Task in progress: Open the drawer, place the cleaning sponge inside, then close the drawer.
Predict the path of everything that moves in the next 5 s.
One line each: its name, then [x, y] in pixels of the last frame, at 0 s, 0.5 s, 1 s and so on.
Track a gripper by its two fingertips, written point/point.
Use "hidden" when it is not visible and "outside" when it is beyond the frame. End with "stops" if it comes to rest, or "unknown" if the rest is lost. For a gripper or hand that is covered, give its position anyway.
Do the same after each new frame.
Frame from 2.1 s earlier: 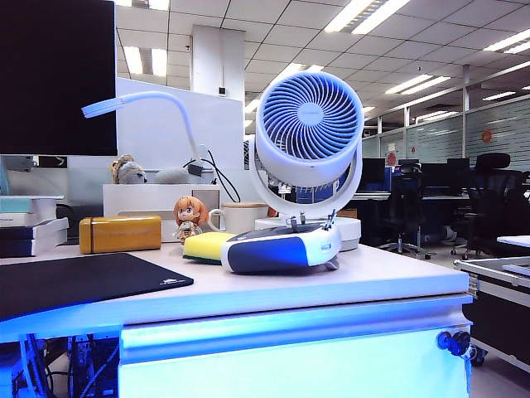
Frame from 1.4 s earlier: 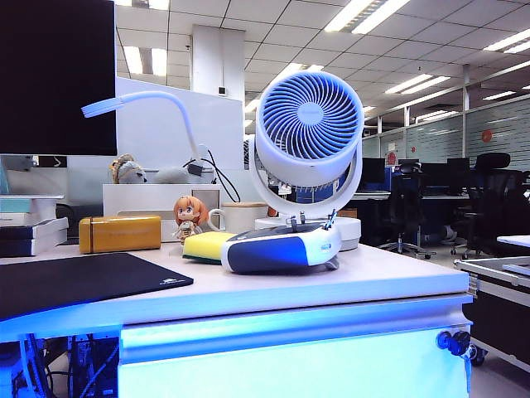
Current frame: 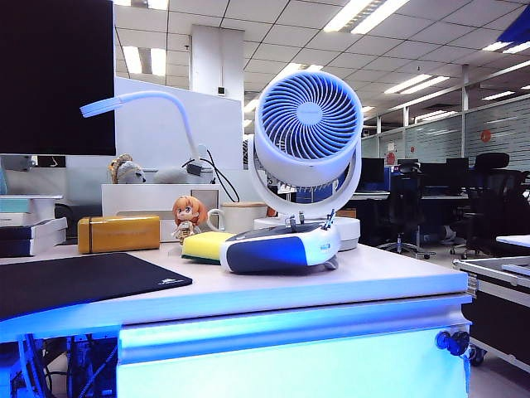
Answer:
robot's left gripper: outside [76, 1]/[76, 1] outside stops
robot's right gripper: [506, 36]/[508, 40] [465, 108]/[467, 112] [397, 141]/[431, 223] [385, 211]/[416, 287] [382, 238]/[410, 310] [392, 225]/[417, 290] [406, 225]/[424, 291] [406, 248]/[426, 314] [403, 248]/[422, 310] [402, 262]/[421, 323] [398, 257]/[416, 316]

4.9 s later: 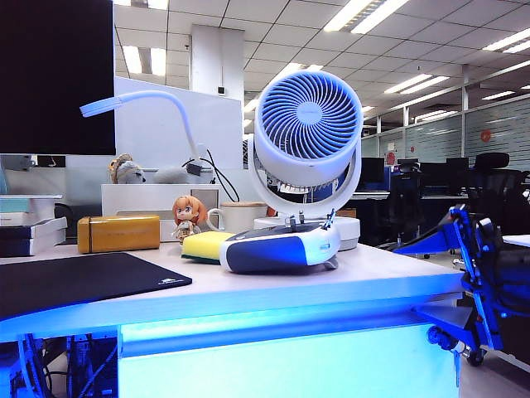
white drawer: [289, 351] [286, 351] [285, 351] [286, 351] [287, 351] [293, 352] [299, 353] [307, 354] stops
robot's right gripper: [398, 255]/[416, 314] [393, 258]/[409, 316] [387, 253]/[401, 311] [385, 251]/[398, 309] [386, 248]/[399, 308] [388, 251]/[401, 313] [394, 255]/[408, 321] [412, 272]/[432, 348] [466, 265]/[489, 337] [444, 207]/[445, 211] [398, 162]/[400, 165]

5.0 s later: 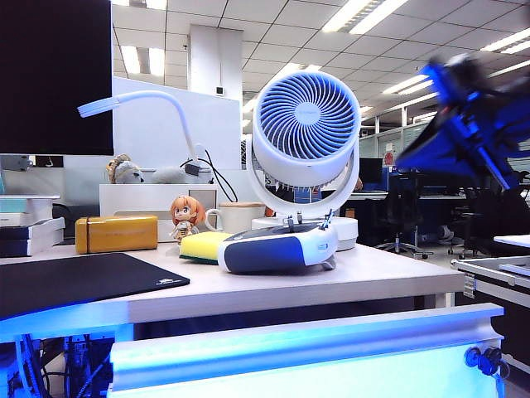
white drawer: [307, 354] [307, 354] [307, 354] [312, 355] [322, 358] [331, 362] stops
robot's right gripper: [398, 161]/[400, 163] [419, 247]/[422, 248] [408, 287]/[411, 288] [413, 316]/[416, 317] [436, 347]/[439, 348] [412, 294]/[415, 295] [385, 232]/[387, 233] [348, 141]/[350, 142] [246, 102]/[282, 110] [215, 141]/[253, 139] [202, 186]/[239, 175]

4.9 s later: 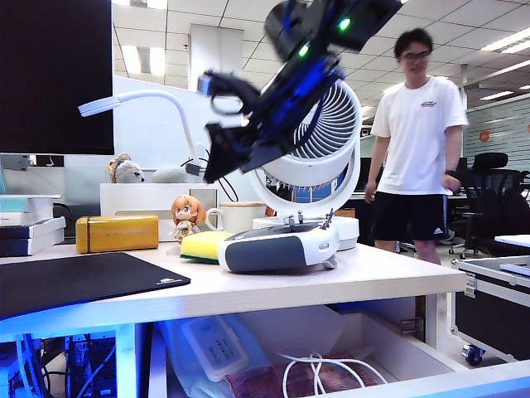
yellow and green sponge: [212, 248] [212, 248] [212, 248] [212, 248] [211, 244] [211, 232] [216, 201] [236, 132] [291, 77] [349, 62] [375, 197]
robot's right gripper: [205, 181]/[242, 171] [188, 210]/[225, 195] [179, 243]/[217, 227] [191, 252]/[223, 234] [196, 244]/[211, 234] [203, 234]/[206, 232] [206, 198]/[209, 196] [222, 123]/[224, 122] [279, 31]/[281, 32] [338, 42]/[341, 43] [357, 184]/[359, 185]

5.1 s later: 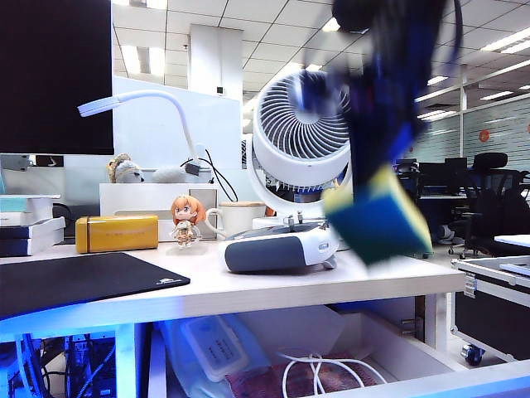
yellow and green sponge: [378, 216] [383, 303] [376, 355] hidden hidden hidden hidden hidden hidden hidden hidden
robot's right gripper: [357, 201]/[360, 202] [361, 298]/[364, 298] [358, 333]/[376, 330] [340, 294]/[374, 293] [390, 241]/[393, 242] [460, 231]/[463, 232] [520, 294]/[523, 294] [528, 375]/outside outside outside [445, 381]/[448, 380]

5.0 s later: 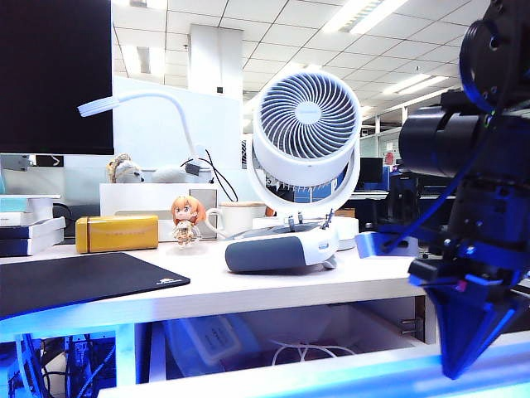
white drawer: [325, 359] [321, 357] [316, 356] [307, 354] [301, 353] [290, 351] stops
robot's right gripper: [446, 381]/[448, 380] [431, 385]/[433, 384] [403, 359]/[406, 358] [387, 337]/[390, 336] [375, 337]/[378, 336] [355, 314]/[357, 314] [358, 313]/[361, 313] [366, 273]/[369, 273] [392, 112]/[395, 113] outside [511, 33]/[515, 34]

